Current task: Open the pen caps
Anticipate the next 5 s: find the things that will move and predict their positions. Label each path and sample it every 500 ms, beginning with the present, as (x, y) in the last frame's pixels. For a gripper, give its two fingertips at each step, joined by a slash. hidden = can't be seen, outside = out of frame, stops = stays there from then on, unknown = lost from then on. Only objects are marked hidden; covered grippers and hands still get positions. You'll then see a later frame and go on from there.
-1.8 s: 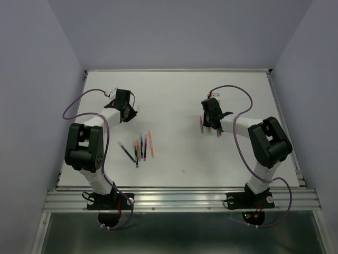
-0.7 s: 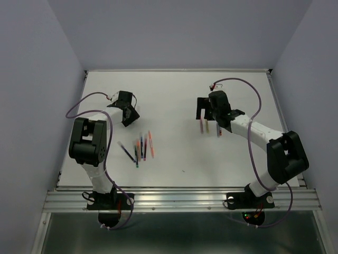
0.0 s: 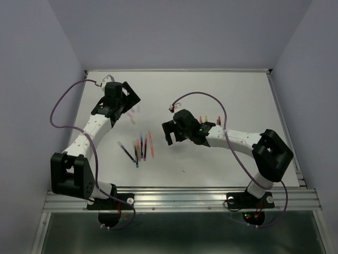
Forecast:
orange pen: (151, 146) (151, 146) (151, 144) (152, 142) (168, 133) (167, 124) (165, 122) stops
clear orange-tinted cap: (149, 134) hidden hidden hidden hidden (160, 113) stops
robot's left gripper: (124, 108)/(138, 98) (122, 108)/(136, 98) (122, 110)/(136, 100) (122, 110)/(136, 100) (131, 108)/(145, 99) (150, 114)/(163, 107) (156, 110)/(163, 107) (160, 108)/(161, 108) (160, 108)/(161, 107) (160, 107)/(162, 106) (157, 105)/(159, 104)
robot's right gripper: (167, 137)/(182, 130) (150, 144)/(165, 135) (151, 146)/(163, 139) (156, 143)/(157, 142) (167, 135)/(168, 135) (167, 124)/(168, 124) (164, 123)/(165, 122) (163, 122)/(164, 121) (160, 121)/(166, 118) (162, 117)/(162, 117) (159, 117)/(160, 117)

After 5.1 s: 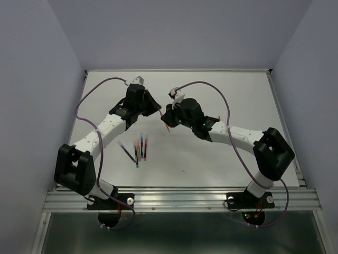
orange pen: (165, 121) (178, 155) (197, 136) (208, 125) (210, 126) (211, 127) (211, 127) (211, 127) (211, 127) (211, 127) hidden
clear orange-tinted cap: (160, 110) hidden hidden hidden hidden (143, 119) (143, 120) (143, 120) (143, 120) hidden hidden
robot's left gripper: (158, 106)/(159, 105) (149, 79)/(150, 78) (148, 103)/(149, 102) (145, 114)/(147, 113) (144, 116)/(146, 115) (143, 117)/(144, 117) (139, 119)/(146, 116) (137, 118)/(149, 113) (128, 103)/(144, 95) (140, 140)/(156, 134) (143, 136)/(156, 131)
robot's right gripper: (161, 120)/(162, 120) (175, 155)/(176, 154) (199, 127)/(200, 127) (211, 121)/(212, 121) (212, 124)/(215, 124) (207, 120)/(219, 120) (205, 115)/(219, 116) (200, 117)/(216, 117) (165, 138)/(181, 133) (178, 128)/(196, 128) (184, 130)/(202, 130)

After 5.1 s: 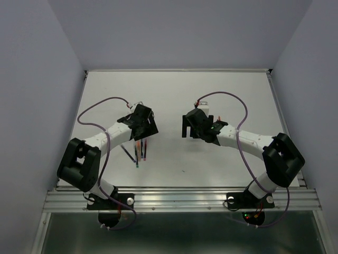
dark red pen: (145, 149) (145, 149) (146, 148) (150, 147) (153, 145) (159, 139) (158, 139) (158, 139) (159, 138) stops
clear pink-tinted cap: (146, 138) (146, 138) (146, 137) (148, 137) (152, 134) (158, 128) (158, 128) (157, 128) (157, 127) stops
robot's left gripper: (143, 136)/(156, 132) (144, 137)/(154, 133) (144, 138)/(152, 135) (147, 137)/(149, 136) (150, 132)/(152, 131) (153, 126)/(153, 126) (155, 121)/(158, 119) (152, 130)/(160, 127) (158, 127)/(158, 127) (158, 125)/(158, 125) (157, 128)/(161, 126)
robot's right gripper: (185, 131)/(202, 131) (186, 130)/(203, 130) (187, 131)/(204, 131) (189, 131)/(206, 132) (184, 132)/(200, 130) (169, 140)/(182, 134) (168, 134)/(182, 128) (175, 131)/(191, 127) (177, 131)/(193, 127) (173, 136)/(188, 130) (174, 135)/(189, 130)

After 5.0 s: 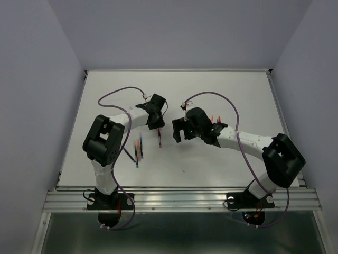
dark red pen: (160, 137) (159, 136) (159, 136) (159, 135) (162, 133) (164, 131) (161, 128) (165, 129) (171, 129) (171, 128) (173, 130)
clear pink-tinted cap: (159, 126) (159, 125) (158, 125) (158, 125) (160, 123) hidden hidden (162, 118) (166, 119) (165, 118) (165, 116)
robot's left gripper: (157, 128)/(161, 126) (157, 127)/(160, 126) (157, 126)/(159, 126) (157, 126)/(159, 125) (160, 122)/(162, 121) (160, 121)/(162, 120) (158, 120)/(160, 119) (159, 118)/(163, 116) (156, 117)/(168, 111) (161, 119)/(167, 116) (164, 117)/(167, 116)
robot's right gripper: (174, 135)/(189, 130) (174, 135)/(190, 129) (176, 136)/(191, 130) (172, 138)/(186, 132) (159, 135)/(173, 134) (157, 131)/(165, 131) (158, 129)/(161, 129) (161, 127)/(162, 127) (166, 129)/(167, 129) stops

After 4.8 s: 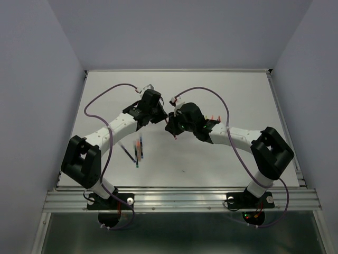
dark red pen: (171, 128) (176, 133) (188, 132) (205, 128) (203, 128) stops
grey highlighter with pink tip: hidden hidden hidden (201, 124) (201, 124) (197, 124) (193, 125) stops
clear pink-tinted cap: (165, 118) (164, 114) hidden hidden (135, 120) (135, 120) (135, 121) hidden hidden hidden hidden
robot's left gripper: (165, 117)/(167, 116) (162, 111)/(164, 110) (142, 94)/(144, 93) (136, 113)/(138, 112) (135, 117)/(138, 116) (135, 118)/(138, 117) (134, 120)/(140, 118) (131, 123)/(144, 117) (135, 131)/(149, 126) (137, 134)/(147, 130) (138, 134)/(145, 131)
robot's right gripper: (165, 128)/(166, 127) (170, 134)/(171, 134) (180, 143)/(181, 143) (203, 127)/(204, 127) (204, 125)/(208, 125) (201, 123)/(211, 123) (200, 115)/(214, 115) (199, 118)/(216, 119) (200, 122)/(217, 122) stops

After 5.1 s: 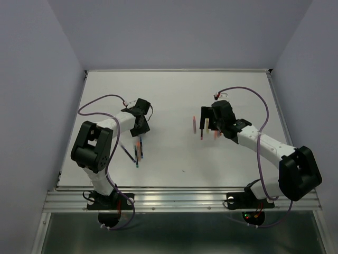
blue pen: (142, 147) (145, 145) (149, 145) (154, 141) (160, 138) (162, 134) (163, 131) (163, 130) (167, 135) (172, 142) (194, 135)
clear blue-tinted cap: (141, 136) (142, 135) (146, 134) (151, 131) (155, 128) (157, 124) (158, 121) (159, 120) hidden hidden hidden
robot's left gripper: (138, 135)/(145, 132) (141, 134)/(142, 133) (145, 133)/(147, 133) (149, 129)/(151, 128) (153, 125)/(155, 124) (155, 123)/(157, 122) (153, 121)/(162, 115) (156, 119)/(161, 116) (157, 118)/(159, 117) (144, 101)/(146, 99) (136, 100)/(138, 99)
robot's right gripper: (201, 122)/(218, 122) (202, 122)/(219, 122) (184, 128)/(198, 124) (164, 139)/(175, 136) (154, 138)/(164, 136) (158, 138)/(160, 138) (159, 134)/(160, 133) (158, 131)/(159, 131) (157, 131)/(158, 131) (167, 144)/(168, 144) (188, 135)/(189, 135)

